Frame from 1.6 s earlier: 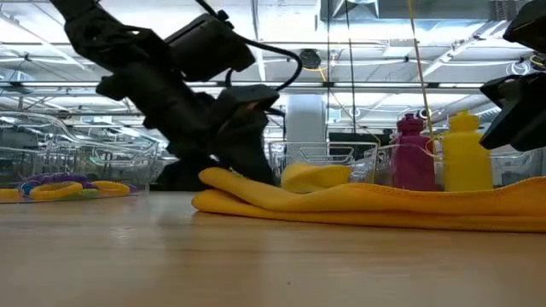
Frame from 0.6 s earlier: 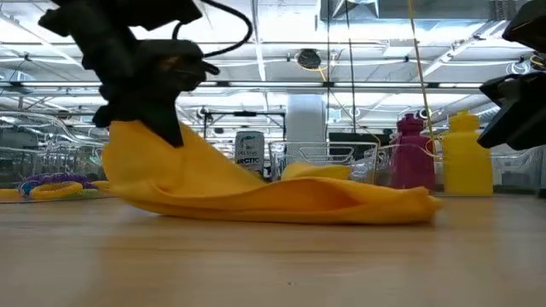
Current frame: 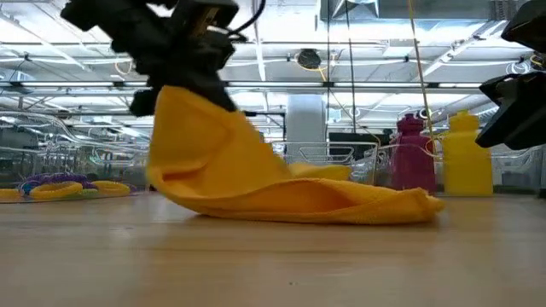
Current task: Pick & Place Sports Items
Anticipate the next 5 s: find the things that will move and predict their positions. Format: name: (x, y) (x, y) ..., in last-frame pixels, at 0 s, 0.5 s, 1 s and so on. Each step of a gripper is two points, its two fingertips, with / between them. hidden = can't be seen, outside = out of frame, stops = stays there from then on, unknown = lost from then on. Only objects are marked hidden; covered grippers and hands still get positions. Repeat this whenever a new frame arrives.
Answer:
orange-yellow cloth: (266, 177) (292, 176) (318, 175) (336, 180) (348, 189) (360, 199) stops
left gripper: (231, 112)/(236, 108) (291, 115)/(296, 111) (351, 118)/(356, 114) (371, 135)/(377, 131) (364, 161)/(370, 158) (356, 187)/(364, 184) (337, 167)/(354, 155) (314, 142)/(339, 126) (302, 160)/(329, 152) (300, 186)/(329, 179) (303, 189)/(326, 183)
right gripper: (508, 147)/(476, 142) (510, 147)/(477, 143) (511, 147)/(478, 143) (499, 147)/(468, 142) (476, 145)/(450, 140) (454, 144)/(433, 139) (479, 166)/(441, 154) (506, 188)/(450, 170) (494, 182)/(443, 169) (478, 177)/(435, 169) (478, 177)/(435, 169)

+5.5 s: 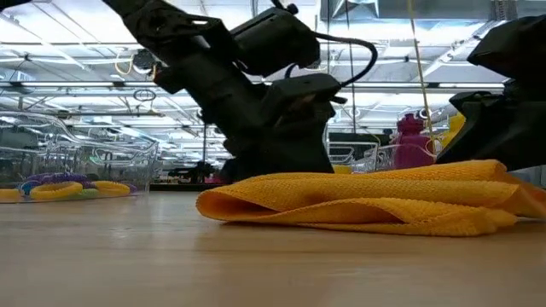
orange-yellow cloth: (375, 200) (378, 201) (380, 202) (383, 201) (387, 194) (399, 184) (403, 177) (403, 172) (397, 168) (392, 167) (345, 135)
left gripper: (330, 188)/(336, 183) (330, 185)/(337, 181) (331, 183)/(337, 179) (331, 180)/(338, 177) (337, 175)/(344, 170) (358, 160)/(365, 155) (361, 150)/(367, 146) (362, 144)/(369, 139) (393, 130)/(399, 125) (348, 85)/(368, 76) (309, 26)/(319, 8)
right gripper: (476, 177)/(433, 168) (447, 166)/(410, 159) (418, 155)/(387, 150) (392, 150)/(370, 145) (383, 159)/(377, 148) (387, 154)/(389, 142) (384, 162)/(390, 149) (378, 168)/(385, 159) (379, 170)/(384, 164) (375, 166)/(381, 161) (338, 116)/(343, 112)

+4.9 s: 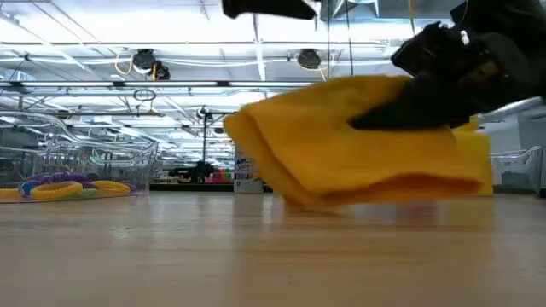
orange-yellow cloth: (352, 142) (317, 107) (323, 93) (334, 127) (318, 147) (319, 153) (318, 158) (326, 134) (317, 170) (314, 181) (314, 182)
left gripper: (313, 18)/(322, 0) (292, 60)/(303, 42) (260, 36)/(261, 12) (252, 14)/(253, 8) (252, 17)/(253, 10) (251, 17)/(253, 10) (251, 17)/(253, 10) (251, 17)/(253, 10) (255, 20)/(257, 13) (256, 14)/(258, 7) outside
right gripper: (348, 124)/(353, 119) (297, 88)/(302, 84) (305, 83)/(310, 79) (315, 120)/(318, 117) (300, 134)/(305, 130) (301, 140)/(306, 136) (298, 135)/(308, 134) (305, 105)/(317, 106) (308, 110)/(318, 115) (305, 103)/(312, 108) (323, 62)/(329, 63)

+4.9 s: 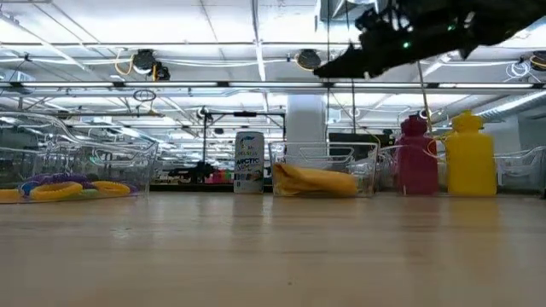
left gripper: outside outside (128, 9)/(98, 0) (135, 22)/(113, 8) (143, 36)/(126, 20) (140, 43)/(122, 28) (131, 48)/(112, 33) (126, 55)/(107, 41) (129, 68)/(111, 54) (130, 76)/(111, 62) (128, 75)/(108, 61)
right gripper: (313, 72)/(319, 76) (365, 18)/(368, 10) (419, 8)/(425, 3) (451, 18)/(457, 13) (455, 37)/(459, 33) (455, 47)/(460, 43) (459, 52)/(463, 49) (461, 60)/(465, 56) (456, 68)/(461, 65) stops

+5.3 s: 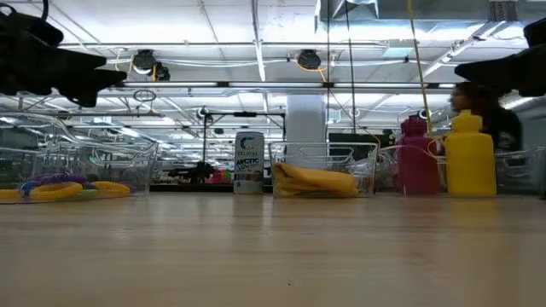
left gripper: (127, 75)/(107, 61) (116, 51)/(94, 35) (109, 38)/(87, 20) (106, 35)/(83, 16) (108, 41)/(85, 24) (109, 48)/(87, 31) (110, 51)/(88, 34) (111, 54)/(88, 37) stops

